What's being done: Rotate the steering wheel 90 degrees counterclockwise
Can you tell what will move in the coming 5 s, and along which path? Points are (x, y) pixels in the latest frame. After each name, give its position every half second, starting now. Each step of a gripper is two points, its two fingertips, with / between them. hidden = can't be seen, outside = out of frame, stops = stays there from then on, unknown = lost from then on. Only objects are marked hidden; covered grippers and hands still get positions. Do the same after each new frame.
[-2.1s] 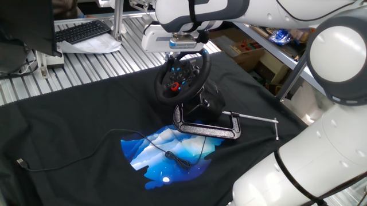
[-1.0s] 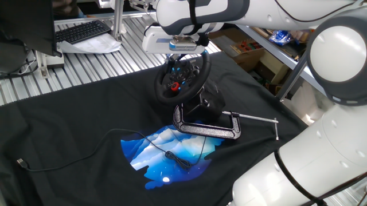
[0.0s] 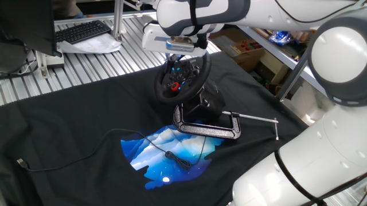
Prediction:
gripper: (167, 73)/(167, 73) (168, 73)/(168, 73) (168, 73)/(168, 73) (171, 74)/(171, 74) (177, 76)/(177, 76) (191, 73)/(191, 73) (199, 73)/(199, 73) stops

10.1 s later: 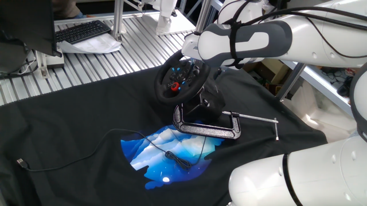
gripper: (201, 75)/(201, 75) (211, 78)/(189, 72) (209, 79)/(188, 72) (209, 79)/(187, 73) (208, 80)/(187, 73) (208, 81)/(187, 75) (207, 81)/(187, 75) (208, 81)/(187, 75) (208, 81)/(187, 75) (208, 81)/(187, 75) (203, 79)/(193, 77)

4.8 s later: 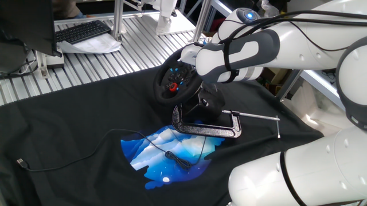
gripper: (208, 81)/(187, 75) (202, 79)/(195, 77) (204, 80)/(197, 78) (205, 81)/(197, 78) (208, 78)/(200, 76) (208, 76)/(201, 74) (208, 75)/(201, 73) (208, 73)/(200, 71) (208, 73)/(200, 71) (206, 70)/(198, 68) (206, 68)/(199, 67)

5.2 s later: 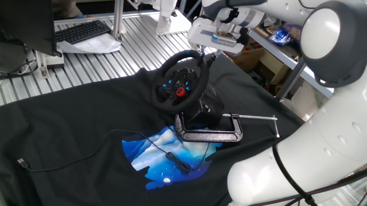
gripper: (206, 68)/(199, 66) (204, 66)/(197, 64) (203, 64)/(196, 63) (202, 64)/(195, 62) (201, 63)/(194, 62) (201, 63)/(194, 62) (201, 63)/(194, 62) (201, 64)/(194, 62) (201, 63)/(194, 62) (201, 63)/(194, 62) (207, 66)/(188, 62)

